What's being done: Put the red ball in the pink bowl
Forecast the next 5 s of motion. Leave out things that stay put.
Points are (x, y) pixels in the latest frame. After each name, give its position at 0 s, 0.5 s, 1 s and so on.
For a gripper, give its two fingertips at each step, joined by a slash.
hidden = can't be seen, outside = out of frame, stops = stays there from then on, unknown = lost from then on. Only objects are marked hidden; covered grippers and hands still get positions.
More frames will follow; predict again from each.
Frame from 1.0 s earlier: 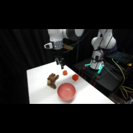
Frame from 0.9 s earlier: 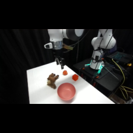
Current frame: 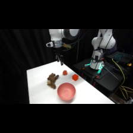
red spotted ball: (65, 73) (65, 73) (65, 73) (65, 73) (65, 72) (64, 70) (63, 69) (63, 68) (64, 69) (65, 71) (66, 78)
gripper: (59, 62)/(62, 65) (60, 62)/(62, 66) (62, 64)/(64, 67) (63, 67)/(65, 70) (64, 69)/(66, 72) (66, 72)/(66, 73) (65, 71)/(65, 71) (63, 65)/(63, 65) (64, 66)/(64, 66) (66, 69)/(67, 69) (67, 77)/(67, 77)

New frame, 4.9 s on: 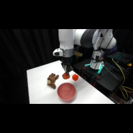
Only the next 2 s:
red spotted ball: (66, 76) (66, 85) (65, 88) (66, 91) (66, 92)
gripper: (67, 74)/(67, 74) (67, 84)/(67, 84) (67, 87)/(67, 87) (63, 83)/(69, 88) (60, 75)/(67, 81)

